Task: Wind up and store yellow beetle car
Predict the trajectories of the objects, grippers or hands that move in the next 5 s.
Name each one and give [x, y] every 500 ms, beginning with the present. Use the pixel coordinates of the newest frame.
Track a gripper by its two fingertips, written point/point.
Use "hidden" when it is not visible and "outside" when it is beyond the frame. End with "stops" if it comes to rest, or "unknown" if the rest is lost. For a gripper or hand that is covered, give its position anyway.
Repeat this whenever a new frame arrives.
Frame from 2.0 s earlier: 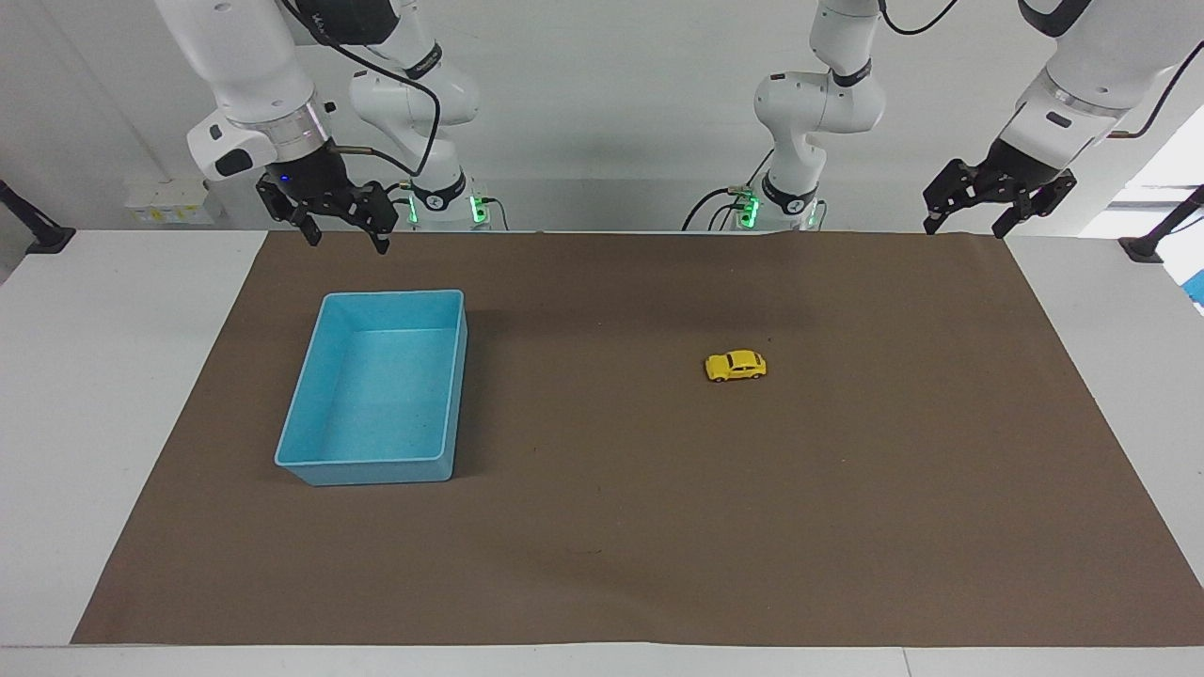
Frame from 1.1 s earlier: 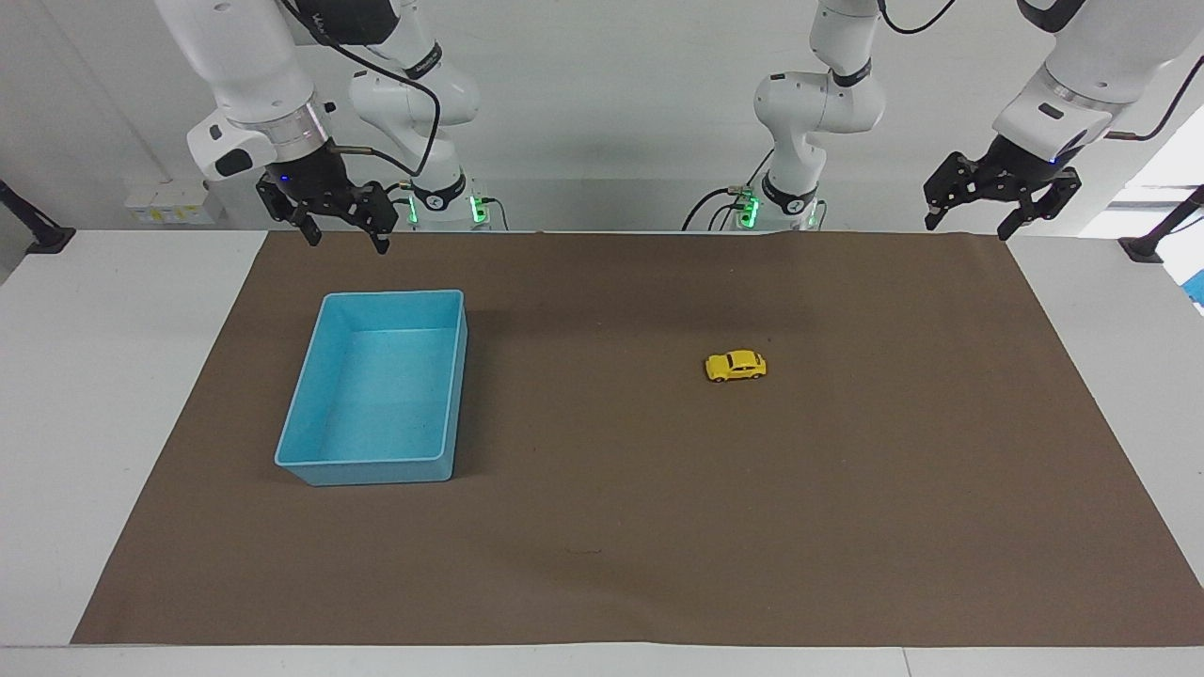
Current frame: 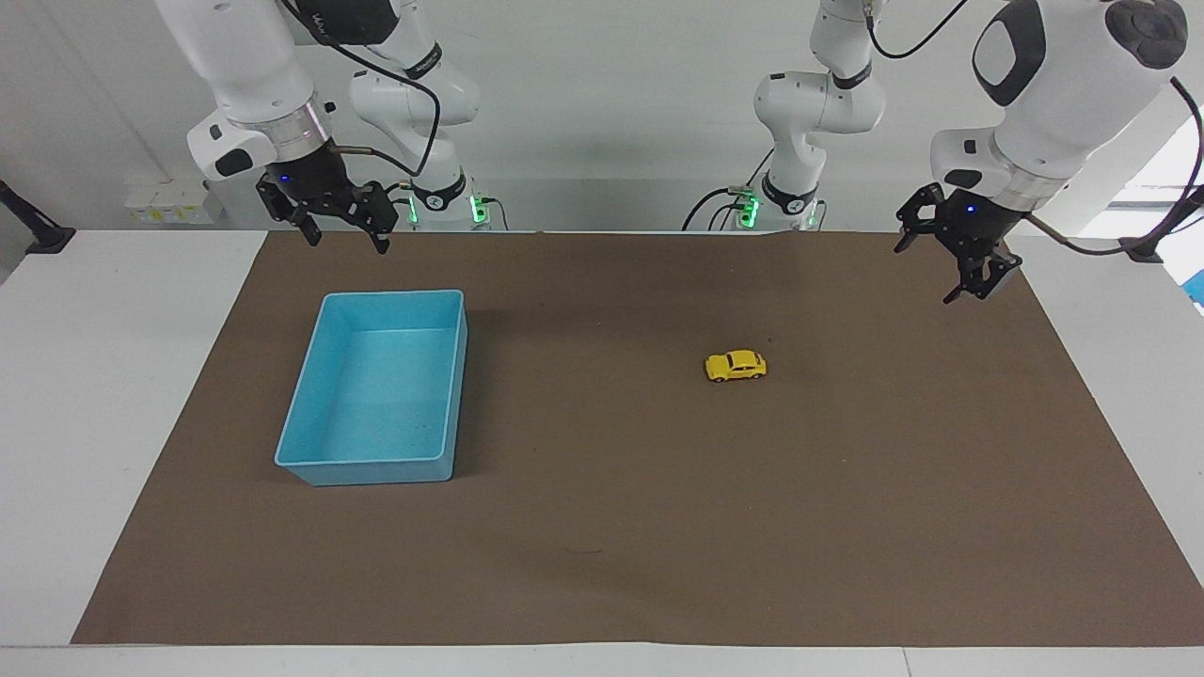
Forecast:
yellow beetle toy car: [736, 365] [736, 365] [736, 365] [736, 365] [736, 364] [736, 362] [742, 363] [763, 364] [778, 366] [787, 368] [764, 365]
robot's left gripper: [904, 253]/[950, 299] [853, 299]/[883, 348] [783, 325]/[801, 370] [745, 341]/[758, 382] [721, 339]/[736, 378] [724, 353]/[731, 371] [729, 354]/[734, 372] [756, 357]/[760, 375] [769, 359]/[774, 377] [779, 360]/[783, 378] [779, 347]/[786, 380]

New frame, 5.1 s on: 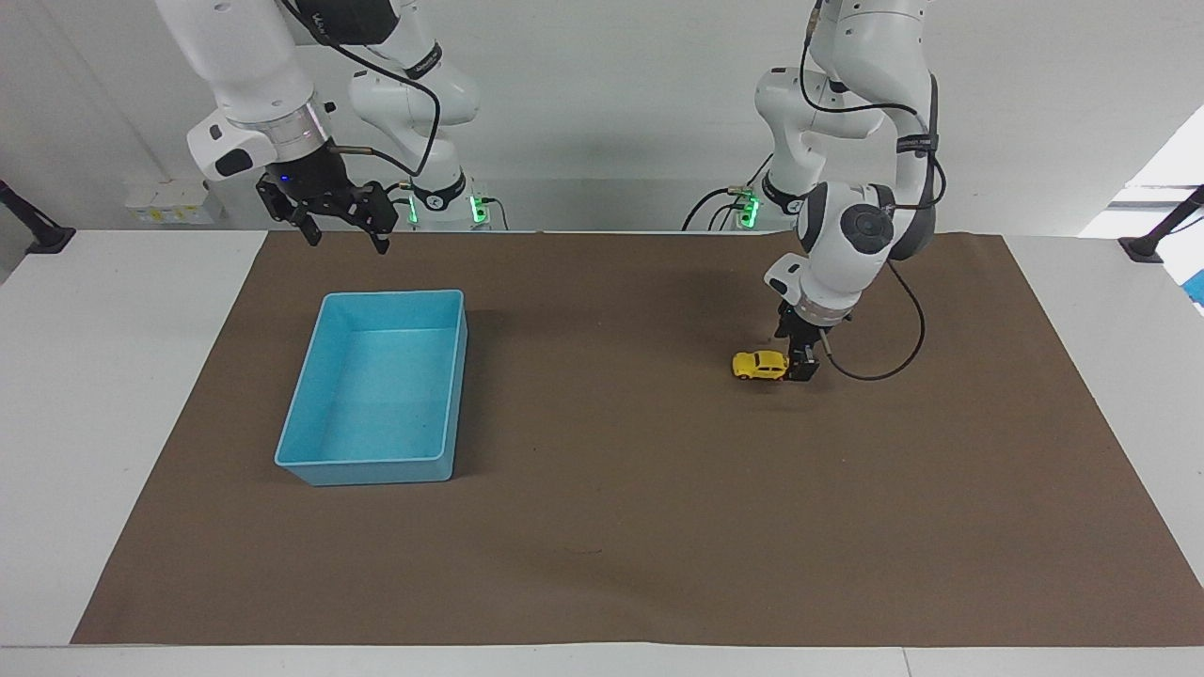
yellow beetle toy car: [760, 365] [645, 359] [516, 355] [499, 354] stops
robot's left gripper: [781, 341]/[789, 379] [830, 318]/[854, 363] [842, 316]/[895, 349] [887, 293]/[954, 308] [934, 258]/[1002, 265] stops
robot's right gripper: [319, 240]/[382, 248] [319, 240]/[382, 248] [314, 239]/[377, 247] [315, 249]/[383, 235] [341, 254]/[396, 217] [409, 274]/[441, 230] [460, 309]/[478, 264] [482, 329]/[494, 285] [492, 342]/[501, 301] [495, 356]/[502, 316] [500, 368]/[505, 338]

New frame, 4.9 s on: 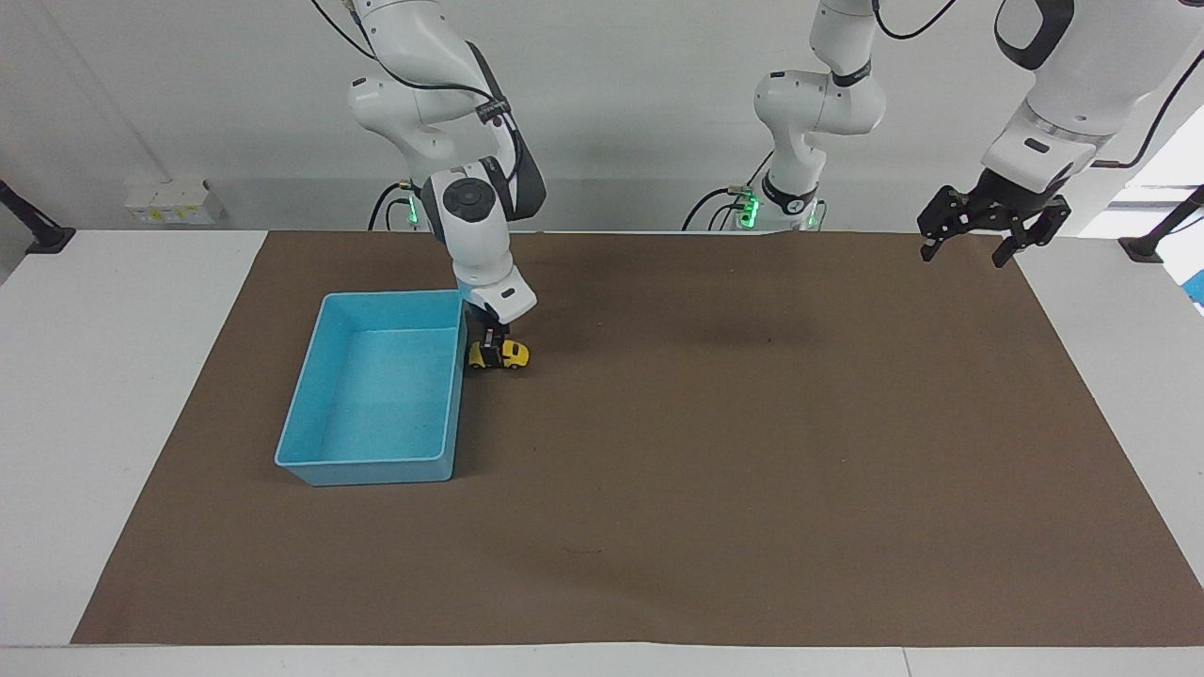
yellow beetle toy car: [499, 354] [501, 355] [522, 357] [512, 349] [458, 345] [404, 334] [387, 336] [380, 347] [391, 370] [395, 378] [397, 380]
robot's right gripper: [498, 366]/[504, 334] [504, 365]/[507, 347] [536, 369]/[540, 350] [517, 359]/[523, 338] [460, 357]/[466, 335] [397, 344]/[403, 322] [386, 346]/[392, 324] [381, 358]/[387, 337] [392, 380]/[397, 360] [395, 384]/[400, 363] [390, 394]/[400, 351]

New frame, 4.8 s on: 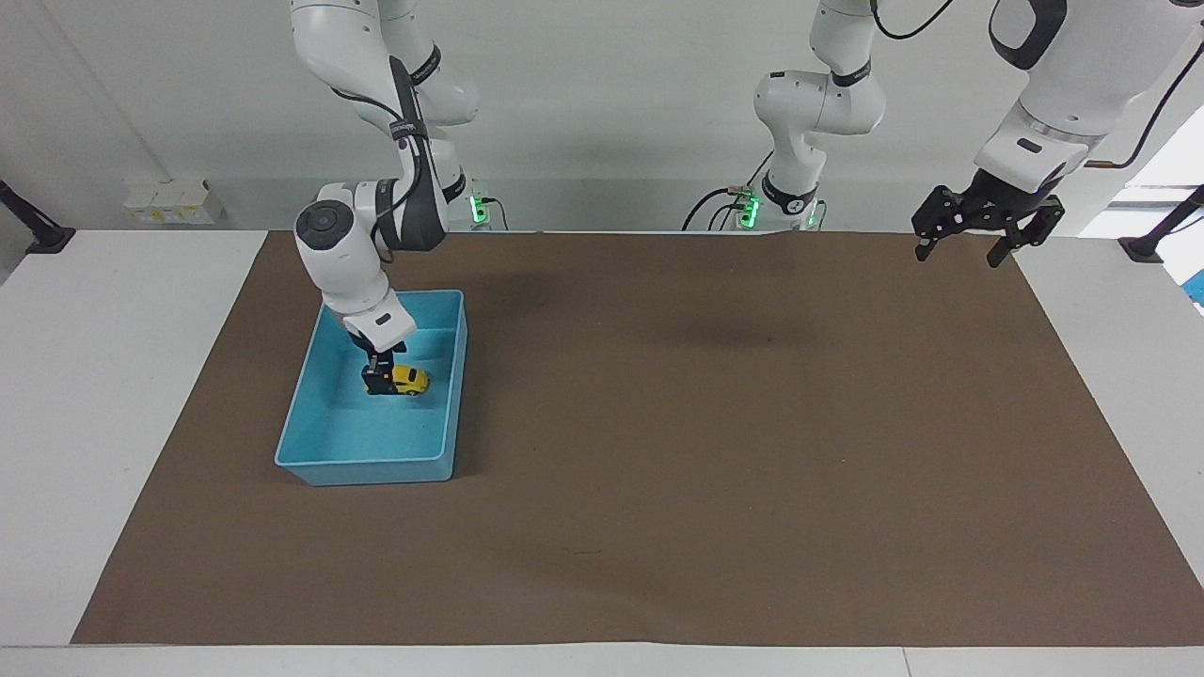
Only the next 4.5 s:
robot's left gripper: [925, 256]/[991, 261] [924, 256]/[991, 262] [925, 256]/[993, 261] [928, 254]/[995, 259] [933, 250]/[1000, 254] [936, 233]/[1004, 236] stops
robot's right gripper: [391, 391]/[400, 353] [388, 391]/[399, 346] [389, 383]/[411, 337] [366, 343]/[408, 302] [365, 284]/[426, 257] [368, 256]/[433, 253] [338, 255]/[400, 260] [340, 279]/[403, 285] [339, 278]/[405, 283] [331, 271]/[397, 276]

